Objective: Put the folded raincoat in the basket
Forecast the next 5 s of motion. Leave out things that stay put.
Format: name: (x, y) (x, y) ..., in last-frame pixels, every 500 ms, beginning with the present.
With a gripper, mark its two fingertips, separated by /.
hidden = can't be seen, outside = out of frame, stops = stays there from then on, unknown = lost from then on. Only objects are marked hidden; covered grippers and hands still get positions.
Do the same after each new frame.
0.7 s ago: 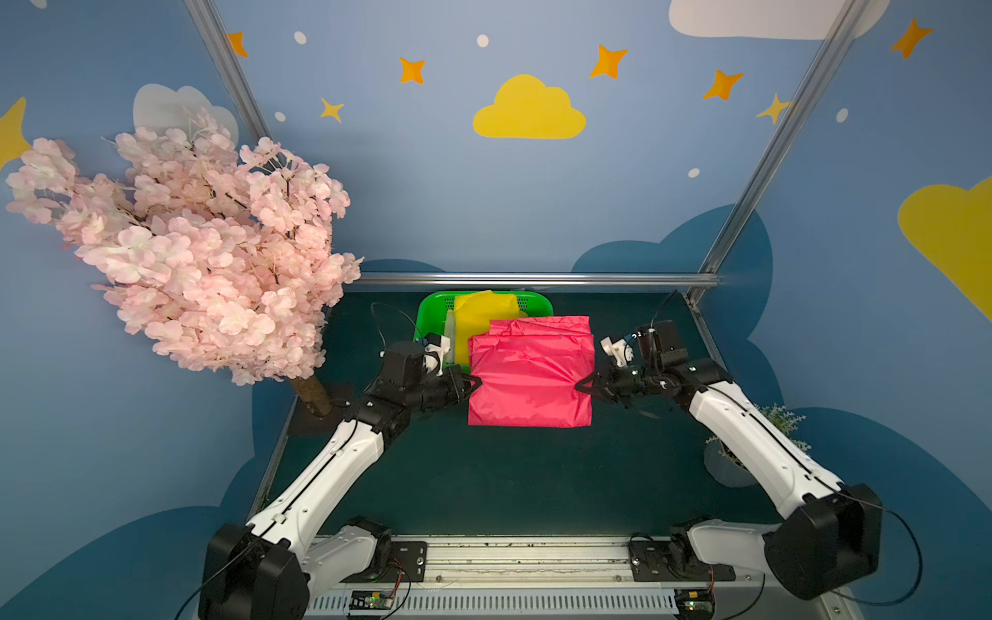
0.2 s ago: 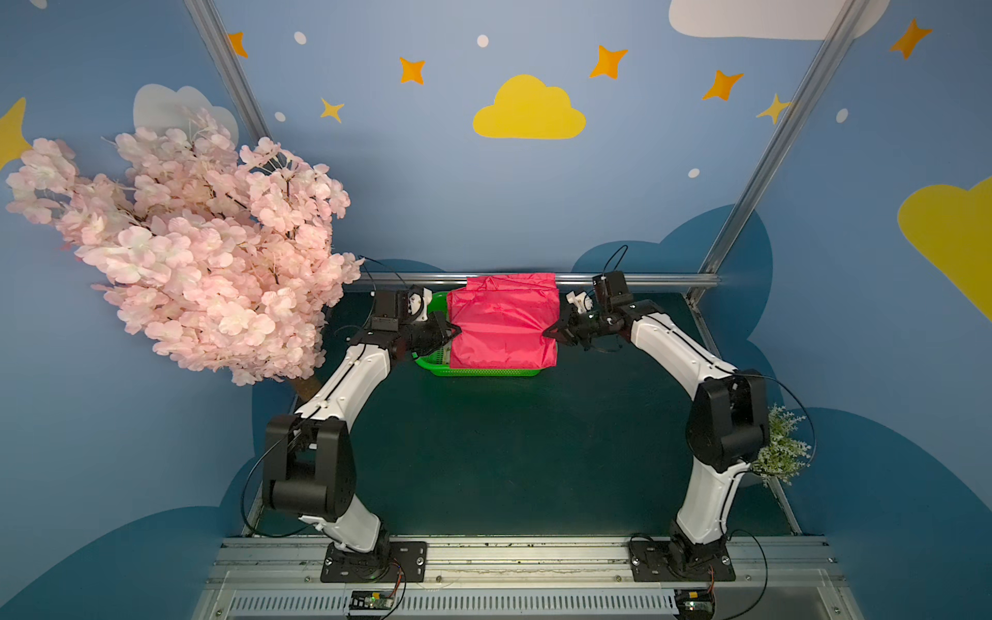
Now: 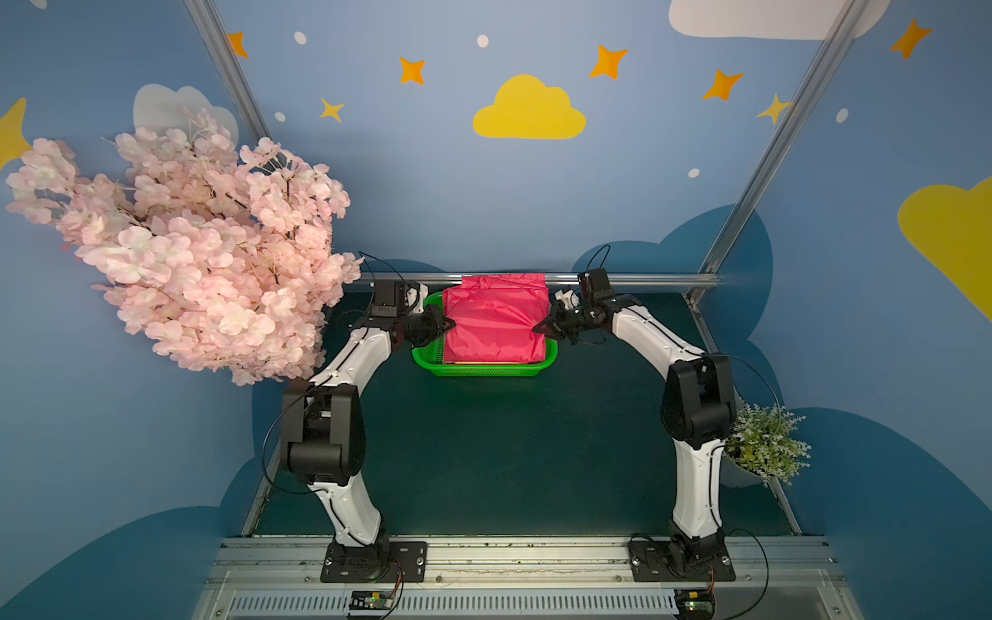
left gripper: (456, 322)/(454, 326) (457, 315)/(450, 327) (471, 305)/(461, 319) (483, 311)/(469, 326) (478, 323)/(459, 342) (484, 310)/(467, 328) (493, 313)/(476, 330) (497, 321)/(479, 338) (517, 303)/(507, 313) (523, 328)/(514, 341) (494, 366)/(486, 383)
right gripper: (532, 329)/(535, 332) (529, 323)/(540, 336) (521, 313)/(538, 330) (510, 316)/(527, 332) (506, 325)/(521, 341) (505, 316)/(521, 333) (504, 319)/(519, 335) (504, 326)/(519, 342) (511, 303)/(527, 319) (547, 316)/(556, 327) (581, 358)/(589, 370)

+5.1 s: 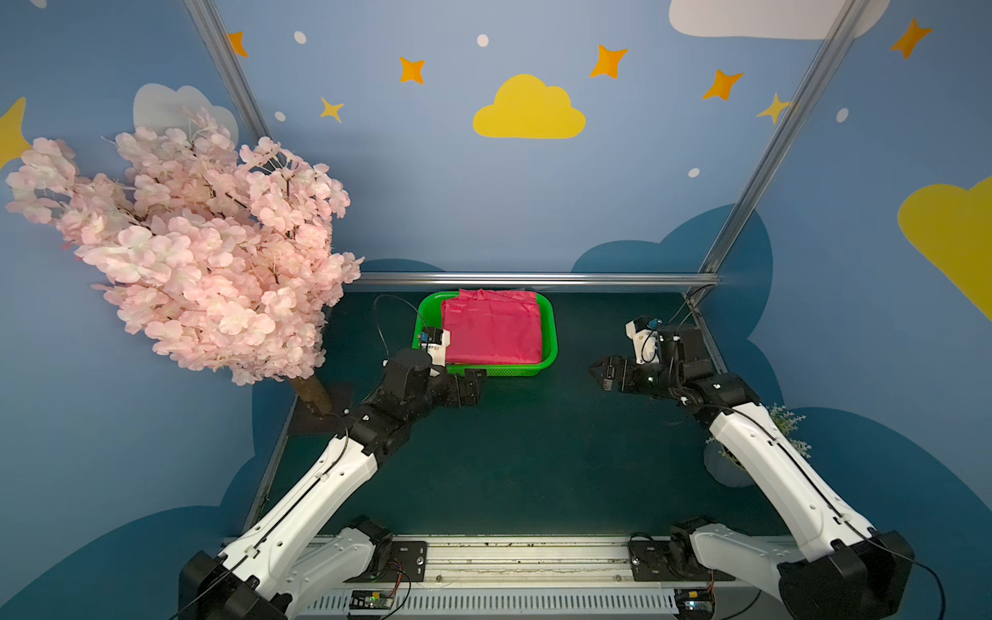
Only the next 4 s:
left gripper: (487, 374)/(479, 392) (459, 386)/(457, 409) (429, 394)/(432, 417) (408, 391)/(415, 412) (404, 384)/(412, 406) (403, 380)/(410, 403) (420, 383)/(423, 408) stops
right gripper: (587, 367)/(595, 380) (615, 372)/(614, 392) (634, 376)/(627, 400) (636, 377)/(629, 398) (631, 373)/(626, 397) (633, 373)/(628, 395) (626, 383)/(626, 406) stops

